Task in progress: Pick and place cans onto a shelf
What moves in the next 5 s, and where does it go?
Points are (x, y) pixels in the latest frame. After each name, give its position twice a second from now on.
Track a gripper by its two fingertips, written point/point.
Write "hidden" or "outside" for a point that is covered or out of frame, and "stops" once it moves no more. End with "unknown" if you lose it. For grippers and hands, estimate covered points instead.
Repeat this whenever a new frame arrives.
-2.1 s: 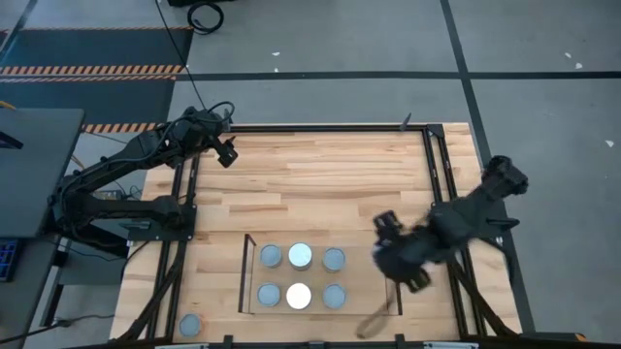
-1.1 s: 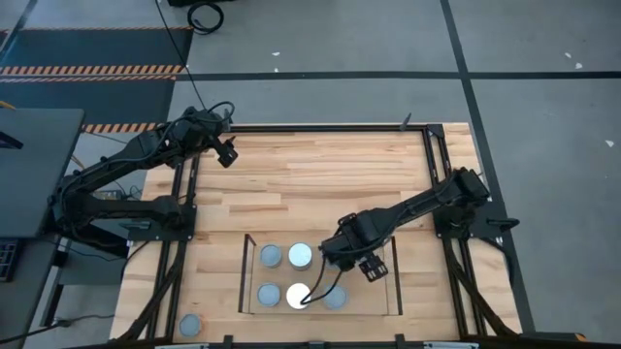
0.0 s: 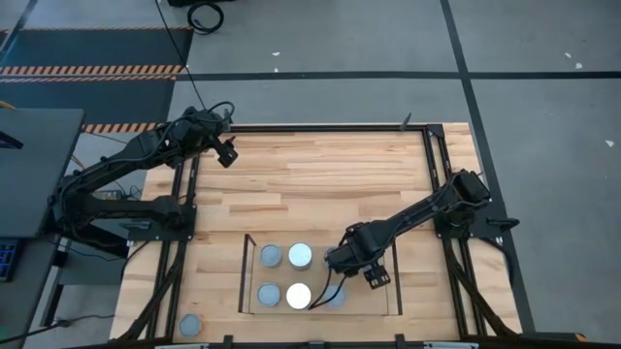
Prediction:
robot's left gripper: (221, 122)/(235, 137) (221, 122)/(235, 137) (221, 122)/(235, 137) (221, 122)/(235, 137) (234, 122)/(249, 130) (262, 169)/(268, 182) (210, 252)/(220, 265) (190, 286)/(201, 305) (186, 301)/(198, 320) (185, 316)/(197, 331) (188, 312)/(198, 336)
robot's right gripper: (372, 273)/(363, 253) (371, 272)/(361, 249) (364, 274)/(356, 250) (340, 242)/(337, 215) (333, 193)/(333, 165) (339, 144)/(341, 116) (341, 141)/(344, 115) (342, 186)/(346, 158) (358, 233)/(361, 203) stops

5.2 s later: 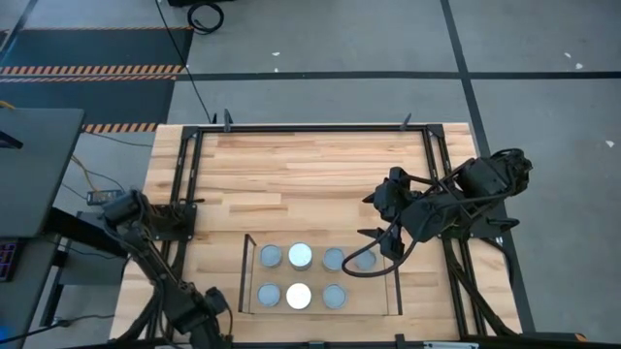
small can with orange label: hidden hidden hidden hidden (240, 267) (278, 235) (316, 203) (327, 171) (330, 138) (336, 150) (338, 152)
robot's left gripper: (189, 312)/(197, 336) (187, 317)/(193, 342) (181, 317)/(187, 336) (186, 292)/(193, 313) (251, 255)/(255, 278) (323, 233)/(325, 255) (318, 195)/(322, 216) (306, 154)/(322, 163) (321, 139)/(336, 143) (326, 151)/(339, 157) (326, 150)/(341, 159)
robot's right gripper: (360, 234)/(364, 204) (361, 233)/(366, 203) (362, 233)/(366, 203) (364, 235)/(368, 205) (376, 247)/(380, 217) (386, 255)/(387, 222) (349, 226)/(357, 196) (335, 180)/(333, 153) (332, 156)/(333, 126) (330, 167)/(326, 138) (329, 165)/(327, 140)

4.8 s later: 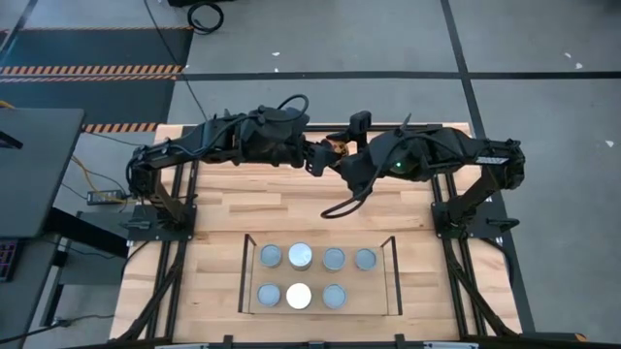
small can with orange label: (336, 151) (343, 153) (340, 168) (339, 162) (339, 137) (338, 140) (336, 155) (329, 173) (339, 159) (345, 159) (342, 177)
robot's left gripper: (327, 151)/(340, 157) (314, 147)/(326, 164) (333, 154)/(328, 181) (336, 152)/(325, 189) (338, 122)/(341, 160) (335, 124)/(341, 162) (310, 144)/(319, 179) (253, 190)/(267, 222) (246, 177)/(265, 203) (261, 142)/(285, 160) (256, 118)/(282, 133)
robot's right gripper: (329, 164)/(327, 138) (335, 169)/(335, 142) (333, 185)/(330, 150) (336, 170)/(336, 132) (332, 150)/(334, 121) (330, 158)/(332, 125) (334, 171)/(332, 136) (318, 192)/(316, 160) (332, 166)/(339, 145) (337, 163)/(344, 149) (333, 184)/(339, 170)

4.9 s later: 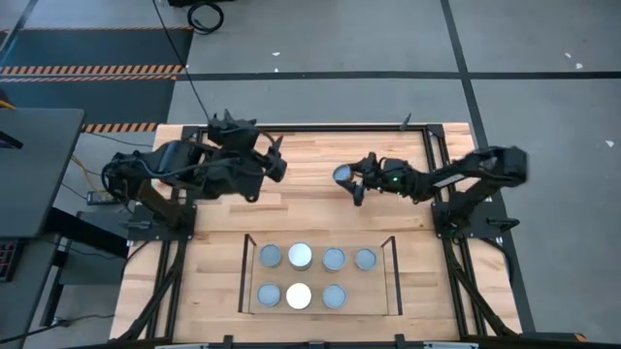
small can with orange label: (343, 174) (337, 185) (336, 189) (336, 193) (336, 196) hidden hidden hidden hidden hidden hidden
robot's left gripper: (257, 121)/(282, 137) (255, 120)/(280, 135) (256, 123)/(280, 139) (252, 125)/(276, 142) (248, 135)/(272, 152) (248, 136)/(271, 153) (241, 137)/(264, 155) (237, 148)/(258, 170) (237, 160)/(256, 184) stops
robot's right gripper: (336, 180)/(342, 166) (330, 191)/(336, 177) (330, 197)/(337, 181) (337, 206)/(334, 186) (337, 208)/(328, 188) (338, 208)/(330, 191) (341, 208)/(334, 190) (368, 267)/(367, 246) (365, 303)/(366, 280) (367, 306)/(368, 284) (368, 309)/(369, 283)

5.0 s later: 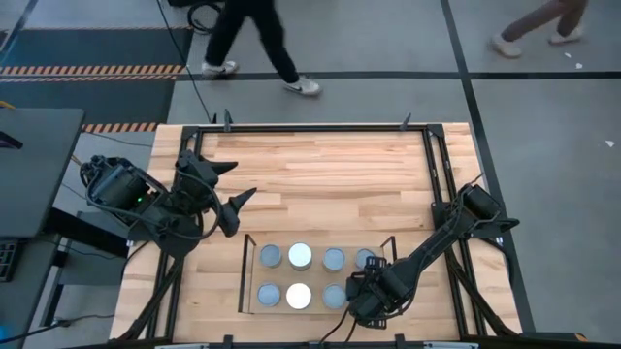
robot's left gripper: (238, 164)/(256, 188) (239, 162)/(257, 185) (246, 147)/(252, 153) (278, 139)/(278, 139) (309, 145)/(309, 145) (279, 141)/(279, 141) (281, 158)/(281, 158) (269, 165)/(269, 166) (269, 172)/(269, 172) (270, 175)/(270, 176) (270, 182)/(270, 183)
robot's right gripper: (368, 309)/(369, 283) (365, 300)/(364, 273) (342, 220)/(343, 193) (357, 180)/(358, 166) (402, 157)/(401, 151) (403, 160)/(403, 155) (397, 183)/(395, 178) (402, 184)/(400, 179) (415, 187)/(413, 183) (425, 191)/(422, 185) (409, 201)/(407, 196)

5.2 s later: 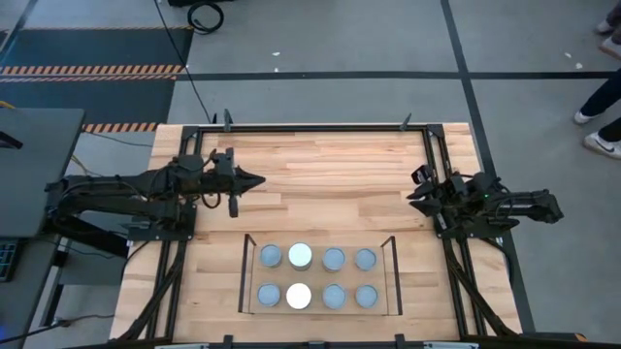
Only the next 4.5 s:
robot's left gripper: (266, 180)/(266, 180) (249, 179)/(249, 180) (234, 181)/(234, 182) (236, 183)/(236, 184) (242, 191)/(243, 191) stops

